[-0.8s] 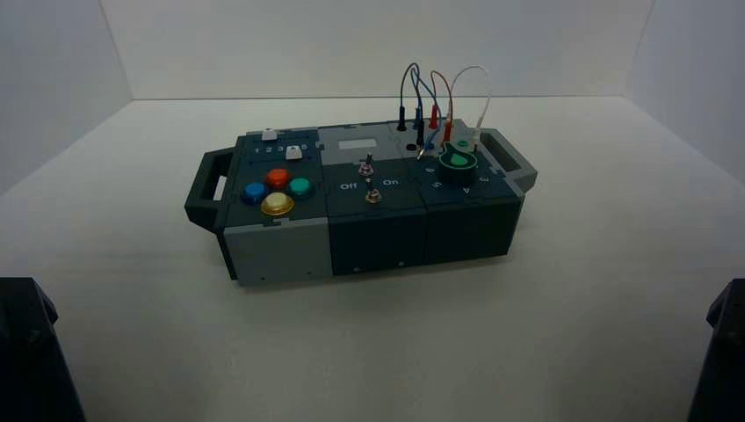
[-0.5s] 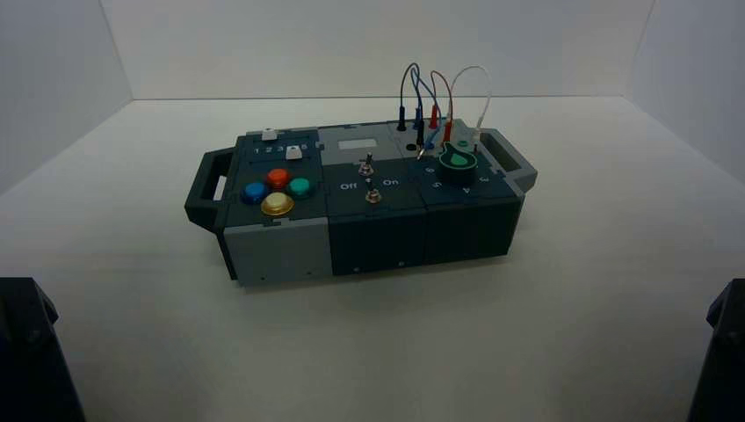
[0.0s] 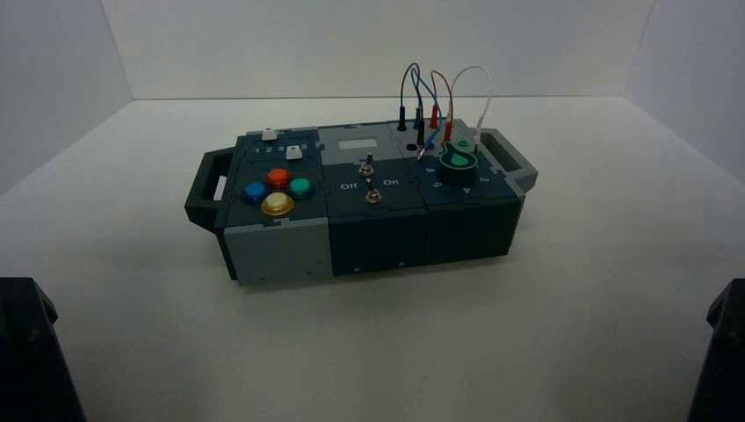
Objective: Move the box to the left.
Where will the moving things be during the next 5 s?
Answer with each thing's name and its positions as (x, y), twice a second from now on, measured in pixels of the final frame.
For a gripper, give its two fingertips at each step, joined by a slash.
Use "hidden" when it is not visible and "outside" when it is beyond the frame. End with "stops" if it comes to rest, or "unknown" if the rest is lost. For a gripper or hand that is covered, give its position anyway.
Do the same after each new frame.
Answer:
dark control box with buttons, wires and handles: (362, 196) (362, 196) (362, 196) (362, 196) (362, 196) (362, 196) (354, 195) (334, 191) (314, 188) (283, 184) (241, 181)
robot's left gripper: outside outside (130, 58)/(130, 58) (154, 92)/(154, 92) (183, 125)/(184, 124) (206, 174)/(206, 174) (220, 179)/(220, 179) (220, 172)/(220, 172) (199, 158)/(199, 158) (160, 146)/(161, 146) (116, 144)/(116, 144)
robot's right gripper: outside outside (664, 3)/(665, 3) (611, 48)/(612, 48) (582, 90)/(582, 90) (570, 101)/(570, 101) (558, 124)/(558, 124) (530, 156)/(530, 156) (503, 161)/(503, 160) (448, 161)/(449, 161) (399, 158)/(399, 158)

